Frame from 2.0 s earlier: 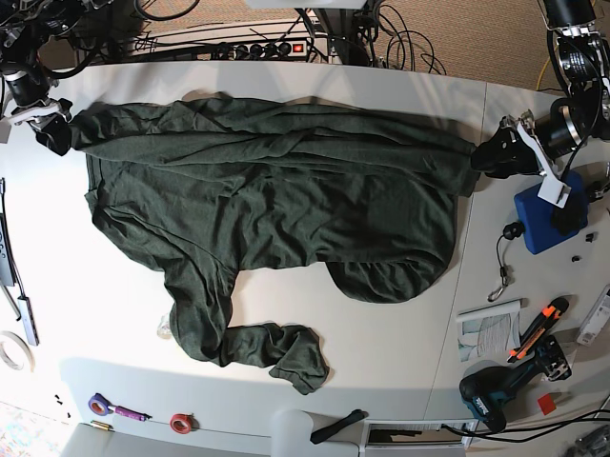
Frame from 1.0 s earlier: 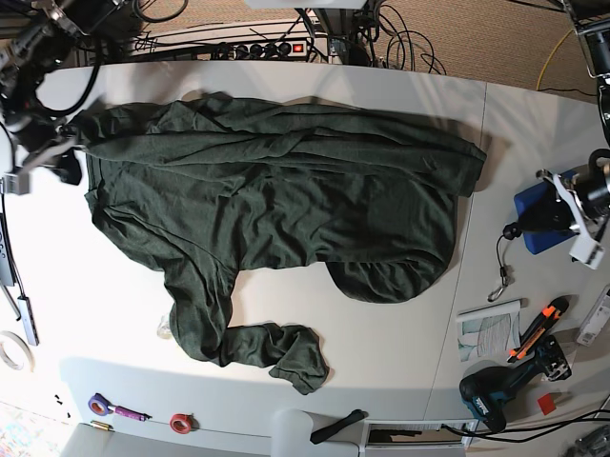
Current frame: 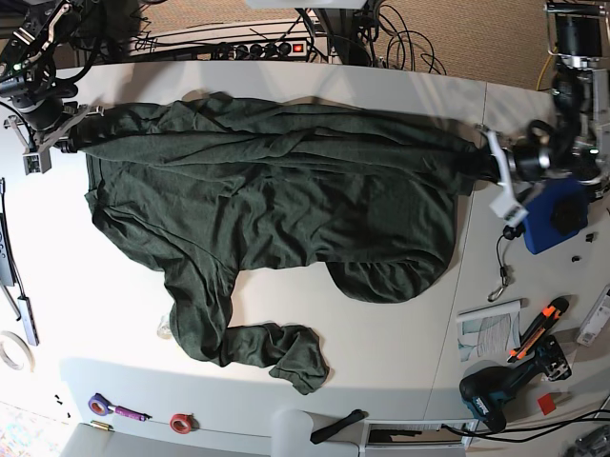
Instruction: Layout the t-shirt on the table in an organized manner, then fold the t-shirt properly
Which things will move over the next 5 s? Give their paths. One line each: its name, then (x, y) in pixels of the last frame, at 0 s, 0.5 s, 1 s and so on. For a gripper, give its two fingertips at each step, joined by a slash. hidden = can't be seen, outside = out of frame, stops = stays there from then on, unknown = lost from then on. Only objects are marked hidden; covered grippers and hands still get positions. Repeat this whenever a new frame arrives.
dark green long-sleeved t-shirt: (274, 205) (274, 205) (273, 203) (269, 194) (270, 182) stops
robot's left gripper: (462, 175)/(462, 174) (449, 186)/(449, 186) (446, 168)/(445, 167) (449, 142)/(448, 141) (468, 130)/(467, 130) (465, 147)/(454, 138) (458, 227)/(445, 216) (387, 279)/(369, 263) (392, 260)/(375, 245) (392, 265)/(375, 250) (394, 279)/(377, 264)
robot's right gripper: (78, 140)/(78, 140) (79, 139)/(79, 139) (85, 121)/(85, 121) (76, 94)/(75, 94) (76, 85)/(75, 85) (78, 111)/(63, 112) (37, 175)/(22, 174) (109, 226)/(85, 229) (125, 253)/(107, 248) (148, 238)/(134, 232) (153, 219)/(152, 219)

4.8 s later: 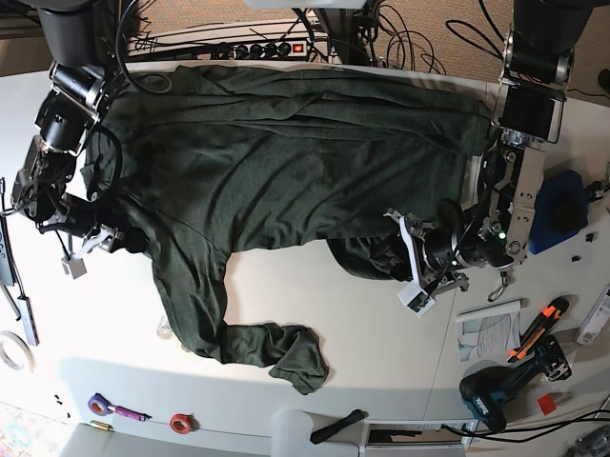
dark green long-sleeved t-shirt: (271, 178) (272, 179) (272, 179) (281, 186) (289, 193) (298, 200) (300, 204) (299, 205) (301, 210) stops
robot's left gripper: (394, 277)/(377, 262) (411, 301)/(393, 287) (392, 298)/(369, 278) (368, 279)/(367, 278) (448, 305)/(447, 304) (501, 310)/(500, 309) (502, 318)/(501, 317) (504, 351)/(484, 336) (515, 372)/(491, 350) (505, 362)/(479, 341) (496, 376)/(467, 363)
robot's right gripper: (150, 234)/(136, 227) (160, 219)/(159, 219) (160, 220)/(159, 220) (159, 219)/(158, 219) (159, 218)/(158, 218) (154, 221)/(153, 221) (120, 229)/(119, 228) (123, 228)/(122, 228) (123, 228)/(122, 227) (123, 227)/(123, 226) (124, 221)/(124, 220)

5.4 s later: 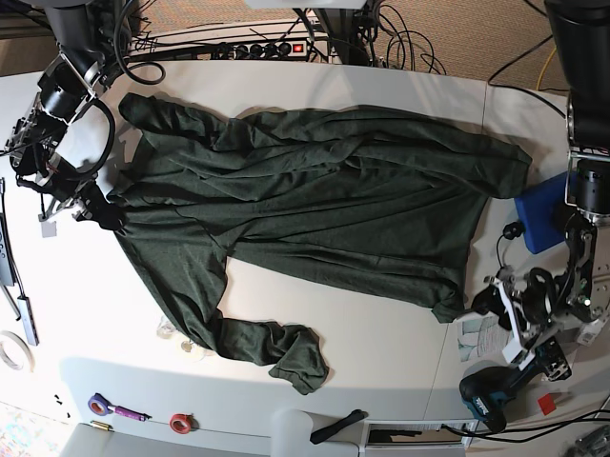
dark green long-sleeved t-shirt: (301, 213) (301, 213) (301, 213) (301, 213) (301, 213) (304, 216) (315, 228) stops
robot's left gripper: (500, 326)/(476, 312) (472, 321)/(448, 307) (467, 307)/(442, 294) (462, 327)/(437, 315) (451, 314)/(425, 303) (431, 317)/(430, 317) (473, 350)/(471, 350) (465, 343)/(463, 343) (476, 361)/(455, 355) (442, 276)/(441, 276) (431, 218)/(431, 218)
robot's right gripper: (124, 222)/(123, 221) (124, 222)/(123, 221) (124, 222)/(123, 222) (124, 222)/(123, 222) (124, 222)/(123, 222) (120, 235)/(115, 228) (119, 263)/(110, 255) (99, 291)/(91, 281) (67, 266)/(68, 256) (85, 255)/(85, 255) (181, 182)/(180, 183)

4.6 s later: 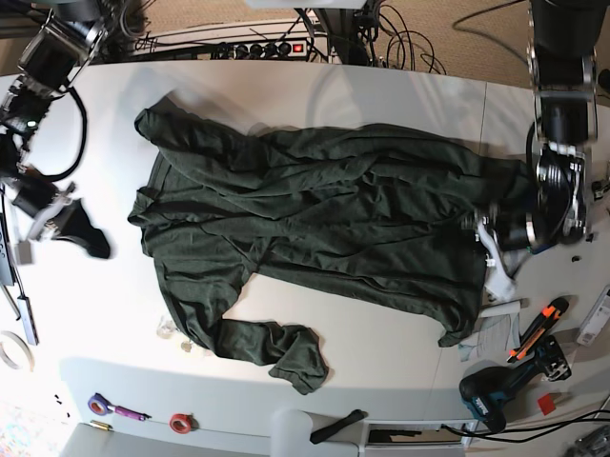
dark green long-sleeved t-shirt: (317, 229) (317, 229) (317, 229) (317, 229) (317, 229) (316, 227) (311, 219) (308, 214) (303, 209) (297, 196) (295, 190)
robot's left gripper: (437, 253)/(437, 252) (433, 226)/(432, 225) (450, 243)/(449, 243) (460, 208)/(459, 208) (481, 211)/(480, 211) (474, 186)/(474, 185) (462, 161)/(461, 160) (461, 161)/(461, 161) (462, 162)/(461, 162) (464, 159)/(463, 159) (457, 140)/(457, 140)
robot's right gripper: (116, 247)/(116, 247) (192, 176)/(191, 176) (217, 194)/(217, 194) (231, 169)/(231, 169) (232, 161)/(231, 162) (229, 141)/(228, 141) (205, 106)/(205, 106) (230, 142)/(229, 142) (225, 126)/(224, 126) (199, 94)/(199, 95) (205, 83)/(204, 83)

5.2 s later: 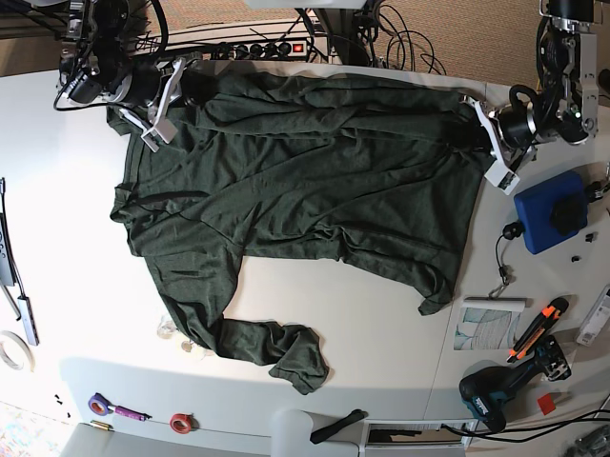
robot's left gripper: (457, 142)/(457, 142) (468, 159)/(451, 147) (479, 214)/(459, 201) (504, 299)/(484, 293) (495, 312)/(474, 317) (446, 295)/(426, 300) (427, 287)/(425, 287) (426, 291)/(425, 291) (427, 293)/(426, 293) (431, 311)/(429, 311) (452, 314)/(451, 314)
robot's right gripper: (207, 83)/(204, 85) (218, 109)/(204, 119) (217, 148)/(203, 159) (172, 254)/(153, 261) (174, 242)/(158, 245) (174, 244)/(158, 246) (167, 243)/(150, 246) (150, 260)/(126, 256) (181, 261)/(163, 255) (180, 247)/(179, 246) (147, 278)/(146, 278)

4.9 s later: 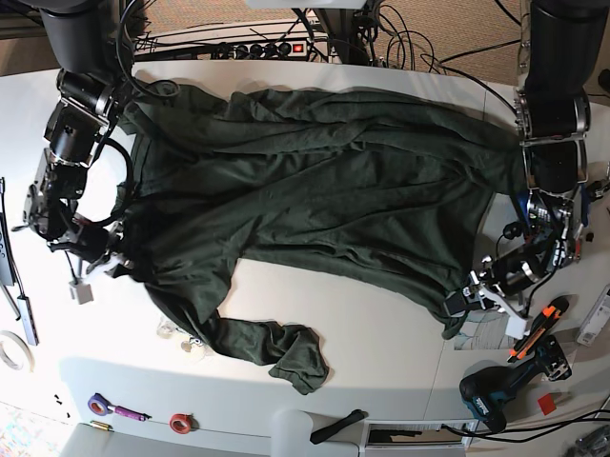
dark green long-sleeved t-shirt: (301, 199) (302, 201) (302, 196) (304, 186) (305, 180) (306, 174) (306, 174) (306, 174) (306, 174) (308, 174) (306, 168)
robot's left gripper: (450, 315)/(449, 315) (449, 320)/(448, 320) (442, 308)/(442, 308) (447, 287)/(446, 287) (481, 256)/(480, 256) (486, 244)/(477, 244) (510, 270)/(501, 269) (561, 281)/(551, 280) (562, 283)/(553, 282) (562, 283)/(553, 282) (560, 276)/(551, 275)
robot's right gripper: (156, 271)/(155, 271) (145, 280)/(145, 279) (136, 265)/(136, 265) (138, 232)/(138, 232) (149, 188)/(148, 188) (155, 179)/(146, 183) (150, 206)/(140, 211) (131, 258)/(116, 260) (206, 267)/(188, 265) (224, 260)/(222, 260) (162, 255)/(161, 255)

